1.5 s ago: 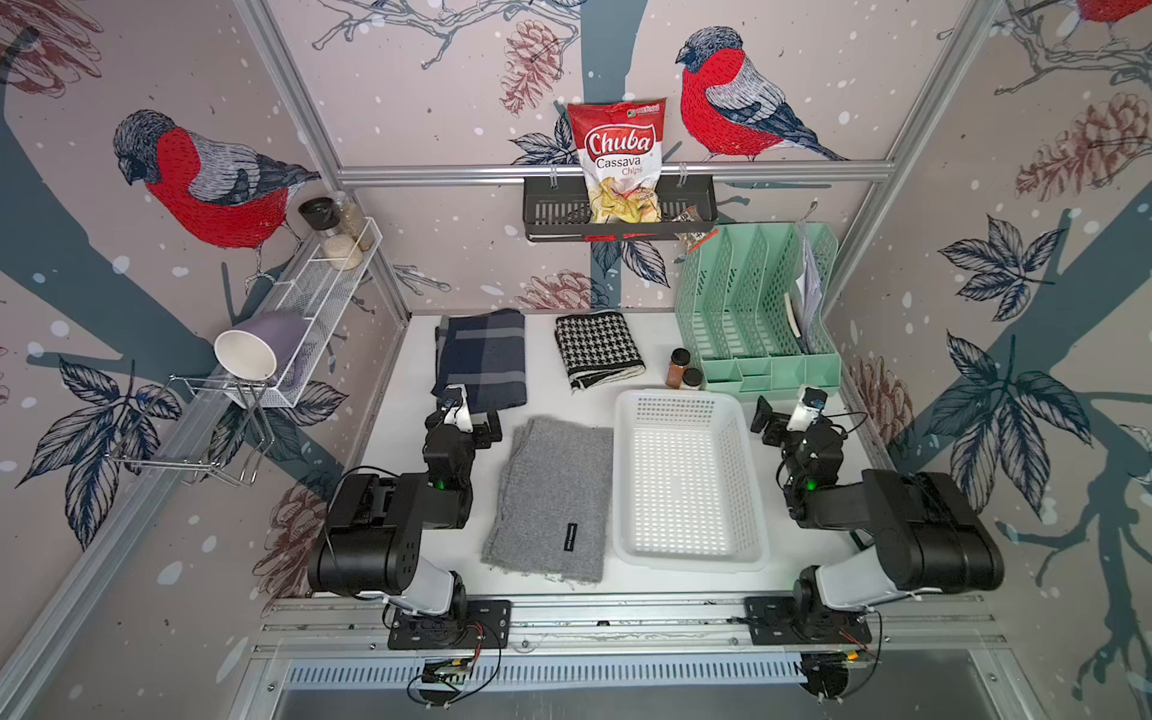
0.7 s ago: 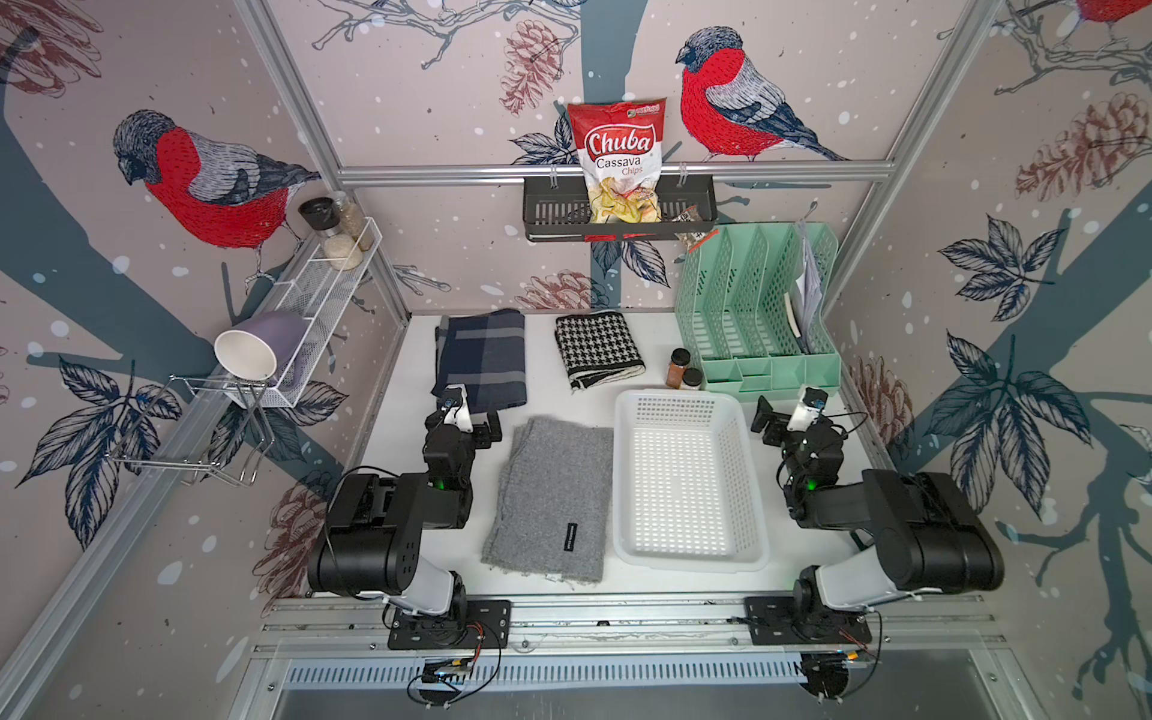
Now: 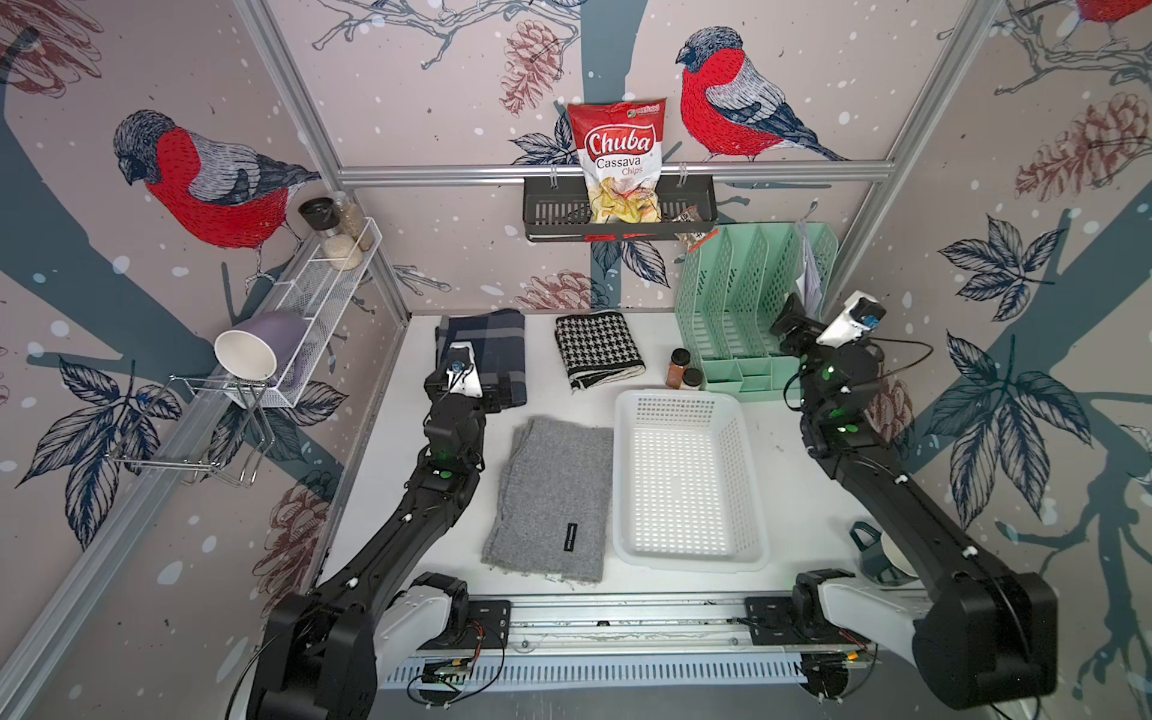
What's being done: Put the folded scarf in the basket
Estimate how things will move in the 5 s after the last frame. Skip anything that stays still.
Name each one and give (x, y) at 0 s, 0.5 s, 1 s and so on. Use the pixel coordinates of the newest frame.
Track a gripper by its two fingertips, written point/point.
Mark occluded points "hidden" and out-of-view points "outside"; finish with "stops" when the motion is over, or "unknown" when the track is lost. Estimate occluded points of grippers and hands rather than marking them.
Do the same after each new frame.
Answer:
white plastic basket: (688, 477) (688, 477) (688, 477) (689, 477) (691, 477) (698, 477) (720, 475) (740, 472) (752, 464) (747, 471) (744, 473)
robot's left gripper: (448, 360)/(498, 357) (456, 382)/(495, 364) (478, 421)/(511, 407) (485, 433)/(518, 419) (483, 433)/(515, 418) (480, 431)/(513, 415) (483, 432)/(514, 416) (495, 439)/(525, 424) (507, 437)/(537, 423) stops
robot's right gripper: (793, 295)/(840, 314) (775, 297)/(806, 328) (645, 389)/(678, 395) (606, 436)/(635, 437) (609, 454)/(633, 455) (624, 458)/(631, 459) (654, 422)/(660, 426) (742, 398)/(745, 404) (747, 403)/(748, 409) (733, 408)/(734, 414) (727, 411)/(730, 427)

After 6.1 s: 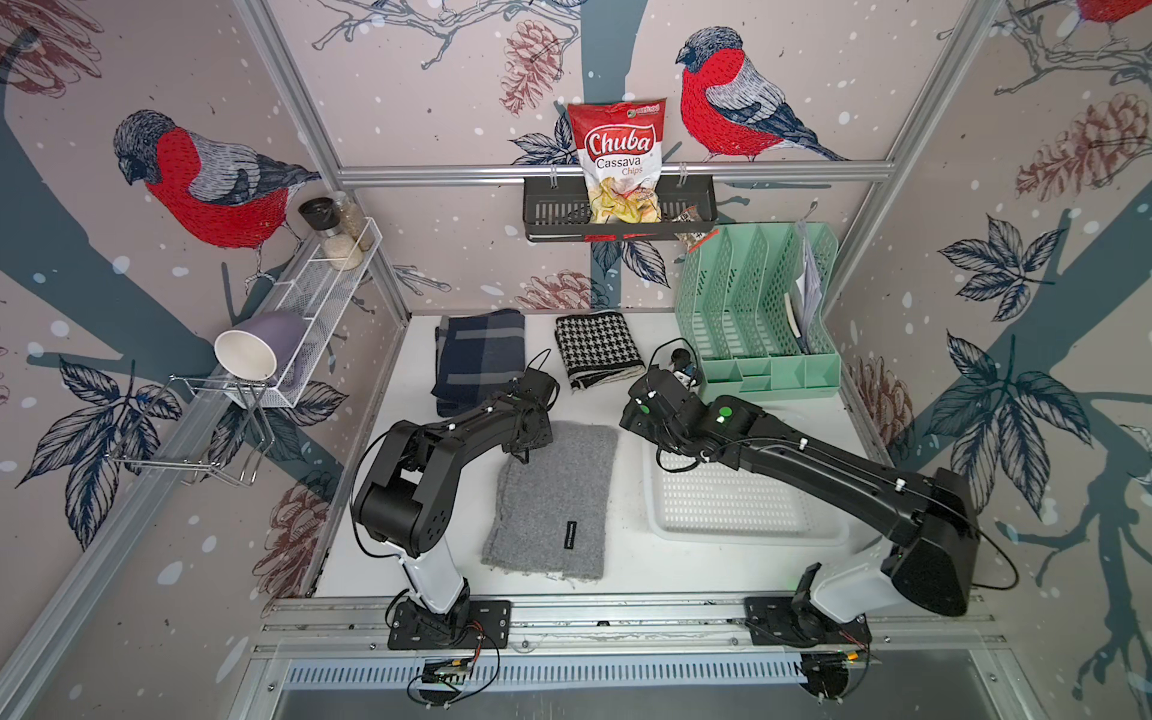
folded gray scarf: (553, 499) (541, 497) (529, 499) (519, 500) (514, 499) (515, 495) (524, 478) (533, 461) stops
robot's left gripper: (523, 441)/(535, 438) (495, 456)/(497, 455) (457, 482)/(458, 479) (449, 489)/(449, 487) (437, 502)/(429, 458) (412, 477)/(417, 432) (418, 468)/(437, 428) (432, 474)/(457, 440) (457, 476)/(483, 447) (472, 464)/(486, 447) (488, 453)/(489, 451)
robot's right gripper: (625, 410)/(658, 426) (600, 423)/(633, 433) (570, 442)/(607, 448) (557, 481)/(595, 488) (550, 521)/(590, 536) (535, 531)/(570, 548) (567, 457)/(587, 468) (570, 424)/(602, 434) (576, 436)/(605, 442) (575, 440)/(593, 443) (579, 441)/(582, 441)

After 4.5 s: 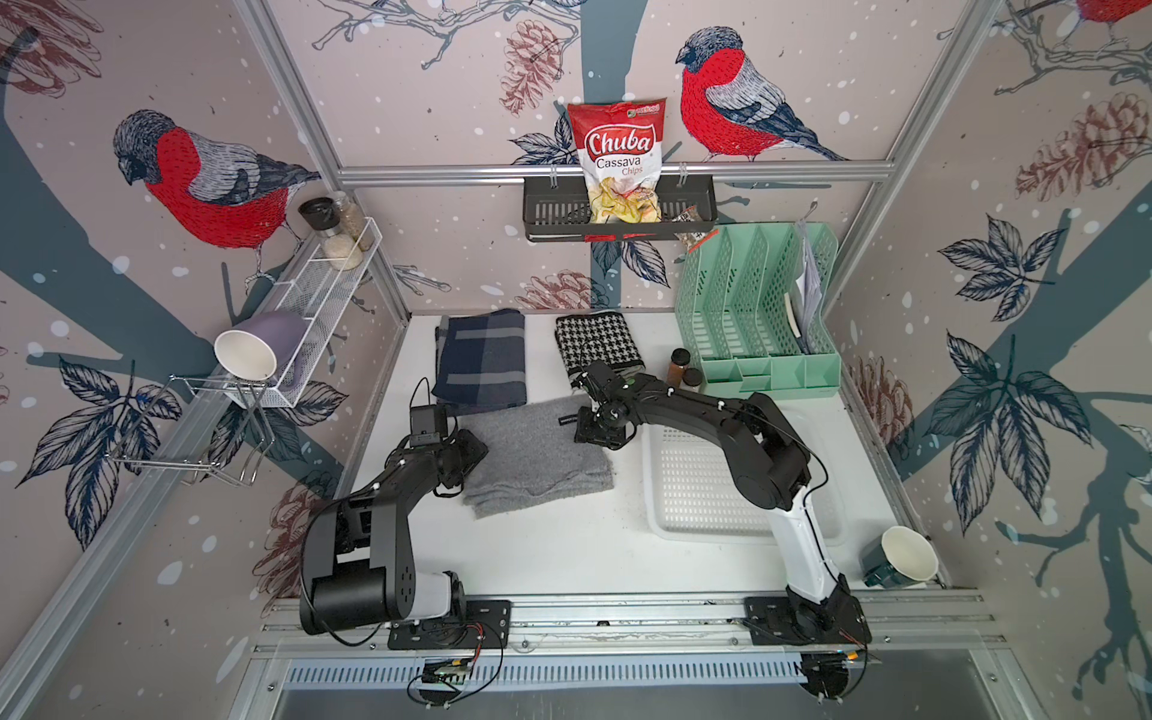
folded gray scarf: (535, 454) (538, 455) (568, 441) (598, 427) (697, 439) (738, 464) (738, 476) (730, 479) stops
robot's left gripper: (472, 464)/(486, 447) (488, 453)/(489, 451) (492, 429)/(494, 427) (551, 406)/(553, 404) (644, 412)/(646, 410) (688, 436)/(690, 435) (686, 452)/(689, 451) (674, 459)/(676, 458) (663, 461)/(665, 460) (653, 459)/(674, 452) (658, 447)/(676, 440)
robot's right gripper: (575, 440)/(593, 443) (579, 441)/(582, 441) (577, 417)/(581, 417) (639, 403)/(643, 404) (744, 428)/(748, 430) (786, 453)/(790, 455) (783, 466)/(787, 468) (776, 476)/(780, 478) (773, 471)/(782, 477) (776, 455)/(798, 470) (781, 449)/(812, 471)

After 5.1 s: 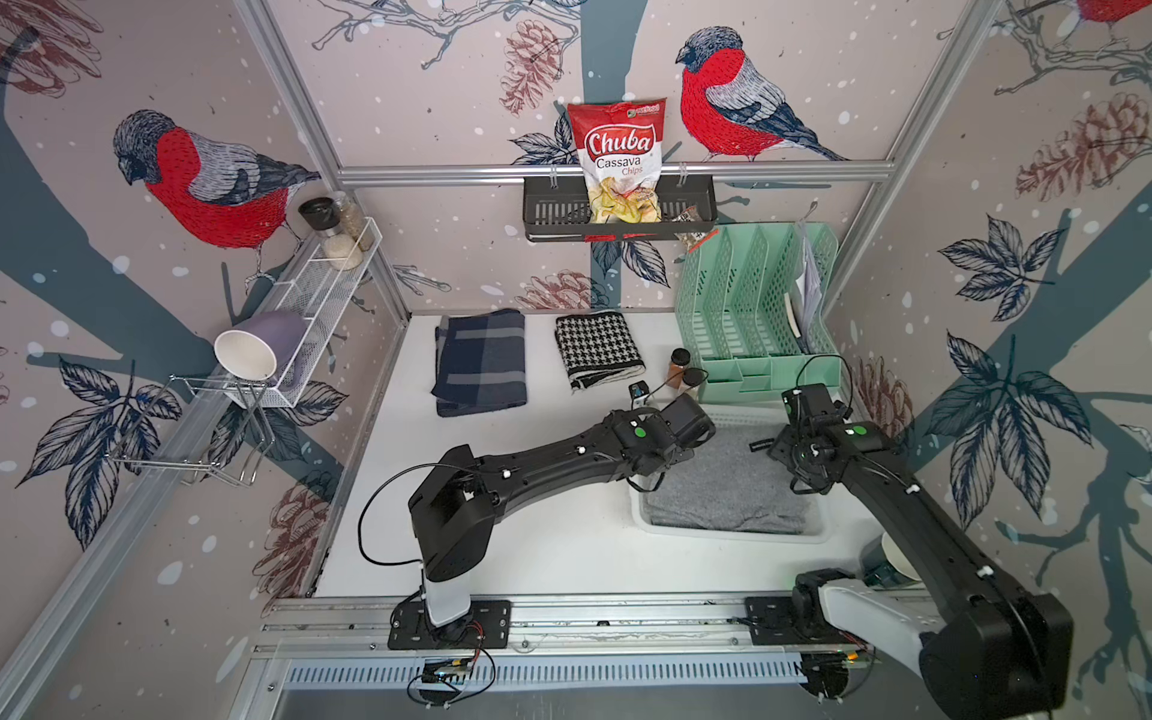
folded navy plaid scarf: (481, 362) (481, 362) (481, 362) (481, 362) (481, 362) (481, 362) (481, 362) (481, 363) (480, 368) (476, 399) (485, 430)
robot's left gripper: (660, 447)/(677, 441) (673, 461)/(685, 457) (664, 466)/(672, 464) (666, 436)/(690, 429) (576, 396)/(601, 381) (457, 401)/(472, 383) (440, 399)/(452, 385) (433, 405)/(445, 392) (441, 405)/(442, 404) (454, 447)/(455, 445) (477, 487)/(477, 485)
robot's right gripper: (780, 452)/(812, 474) (767, 465)/(800, 491) (780, 452)/(821, 486) (783, 425)/(821, 456) (718, 401)/(756, 417) (686, 396)/(722, 407) (686, 400)/(721, 411) (682, 403)/(716, 415) (677, 405)/(711, 416) (642, 421)/(677, 426) (600, 452)/(636, 452)

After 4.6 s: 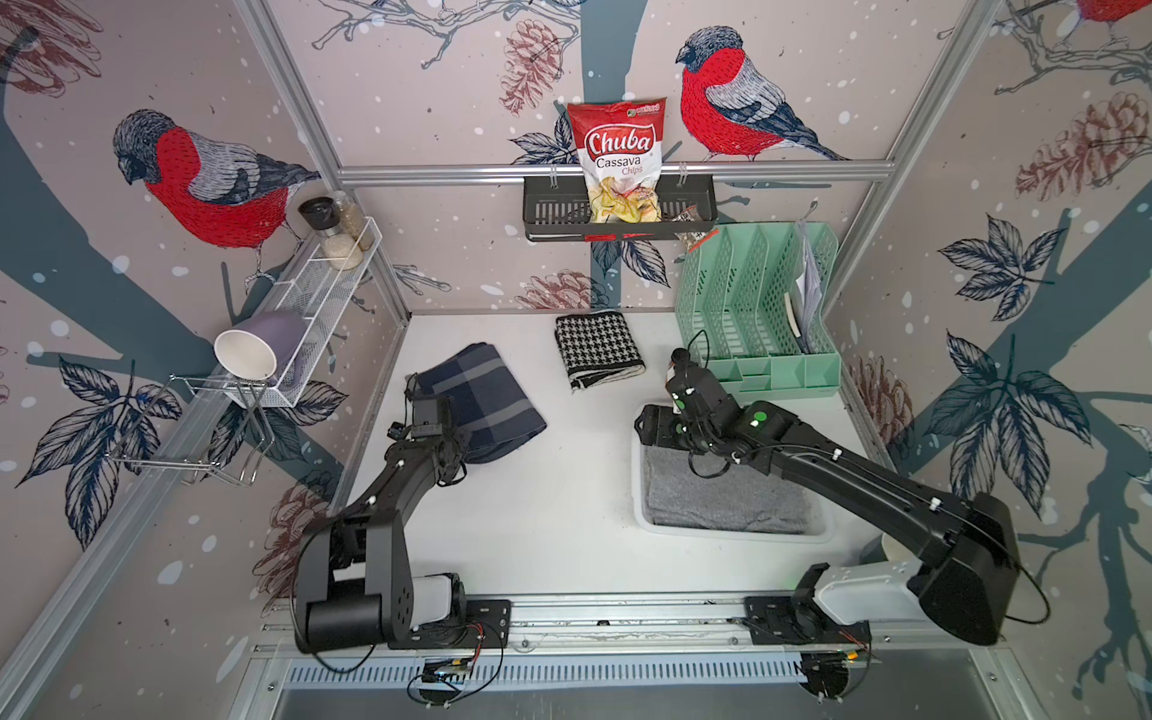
folded navy plaid scarf: (475, 403) (487, 434) (492, 449) (493, 454) (493, 454) (498, 450) (511, 441) (531, 432) stops
robot's left gripper: (457, 451)/(457, 449) (480, 492)/(481, 490) (500, 507)/(501, 504) (488, 499)/(497, 473) (477, 473)/(490, 449) (477, 472)/(490, 450) (462, 466)/(476, 444) (441, 443)/(460, 421) (458, 434)/(478, 417) (470, 433)/(482, 422) (484, 432)/(484, 432)
robot's right gripper: (635, 425)/(671, 429) (596, 456)/(632, 456) (560, 479)/(594, 482) (540, 490)/(572, 499) (536, 487)/(555, 495) (551, 476)/(553, 477) (577, 446)/(578, 447) (597, 428)/(599, 429) (590, 426)/(615, 432) (572, 424)/(598, 432) (569, 427)/(589, 433)

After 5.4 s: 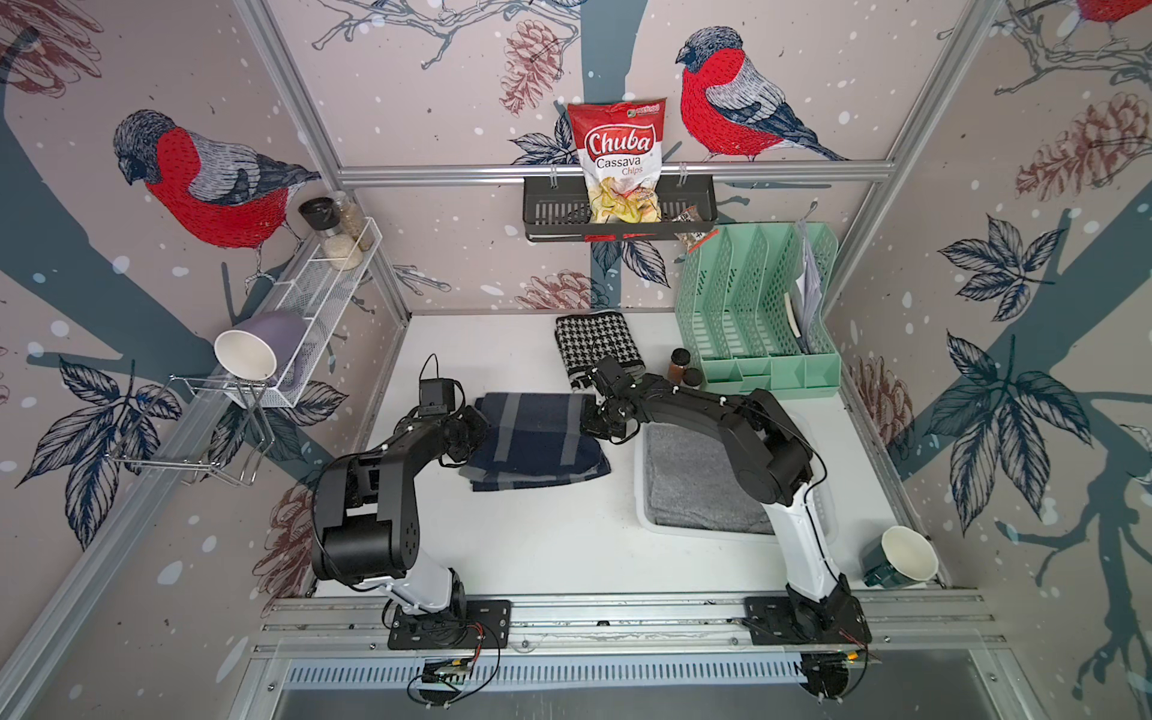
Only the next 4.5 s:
folded navy plaid scarf: (536, 441) (535, 441) (538, 450) (544, 447) (557, 440) (603, 433) (676, 445) (725, 465) (729, 474) (730, 475)
robot's left gripper: (486, 433)/(487, 432) (472, 445)/(486, 431) (491, 438)/(492, 437) (498, 426)/(500, 425) (506, 417)/(507, 415) (556, 398)/(557, 396) (640, 419)/(642, 417) (668, 442)/(670, 441) (671, 446)/(674, 445) (658, 438)/(678, 430)
robot's right gripper: (581, 433)/(584, 434) (582, 434)/(585, 435) (581, 439)/(585, 440) (582, 431)/(586, 432) (589, 424)/(593, 425) (640, 415)/(644, 416) (736, 433)/(741, 436) (773, 457)/(778, 460) (781, 463)/(793, 470) (786, 433)/(816, 454)

